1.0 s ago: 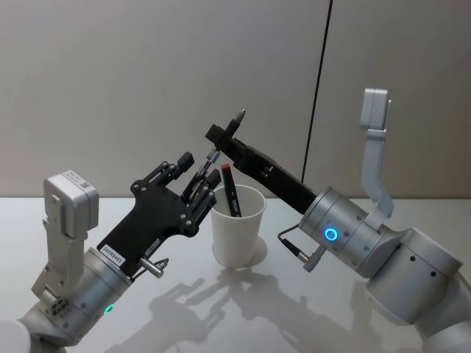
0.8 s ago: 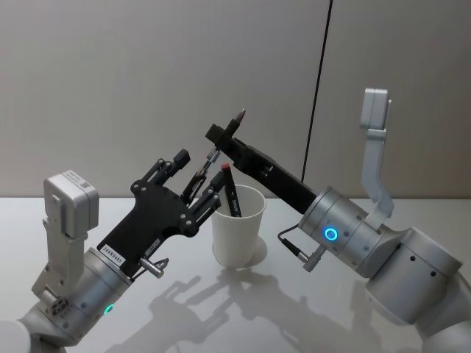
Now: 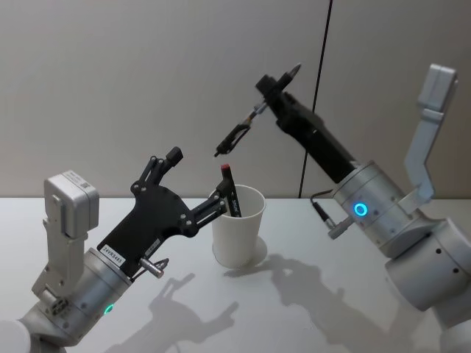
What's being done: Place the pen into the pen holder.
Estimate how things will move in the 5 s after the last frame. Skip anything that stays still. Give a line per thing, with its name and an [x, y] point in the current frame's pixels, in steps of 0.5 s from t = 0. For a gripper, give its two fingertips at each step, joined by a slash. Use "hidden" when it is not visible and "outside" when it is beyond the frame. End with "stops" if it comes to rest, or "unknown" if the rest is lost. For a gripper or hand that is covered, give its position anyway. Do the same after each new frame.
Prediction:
black ballpoint pen: [257, 111] [267, 122] [270, 134] [250, 152] [237, 173] [239, 201] [246, 221] stops
robot's left gripper: [177, 148]/[226, 178] [177, 148]/[226, 178] [177, 148]/[226, 178] [177, 148]/[226, 178] [177, 148]/[226, 178] [177, 148]/[226, 178] [177, 148]/[226, 178] [177, 148]/[226, 178] [162, 166]/[209, 193] [129, 195]/[177, 219] [106, 210]/[156, 234]
robot's right gripper: [267, 77]/[272, 79] [284, 81]/[290, 81] [272, 107]/[278, 105] [242, 123]/[249, 120] [227, 136]/[234, 133] [215, 143]/[236, 135] [211, 144]/[250, 129] [252, 131]/[297, 115] [259, 151]/[303, 136] [271, 184]/[316, 169] [286, 219]/[332, 204]

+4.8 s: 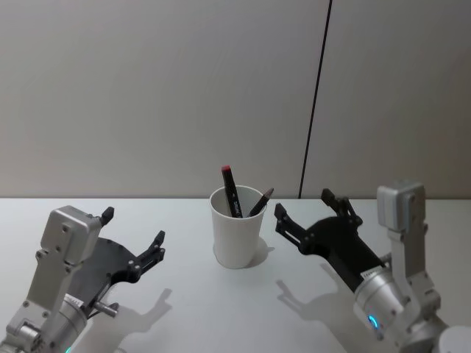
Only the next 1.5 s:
robot's right gripper: [279, 204]/[325, 189] [293, 235]/[340, 220] [296, 242]/[344, 227] [296, 242]/[344, 227]

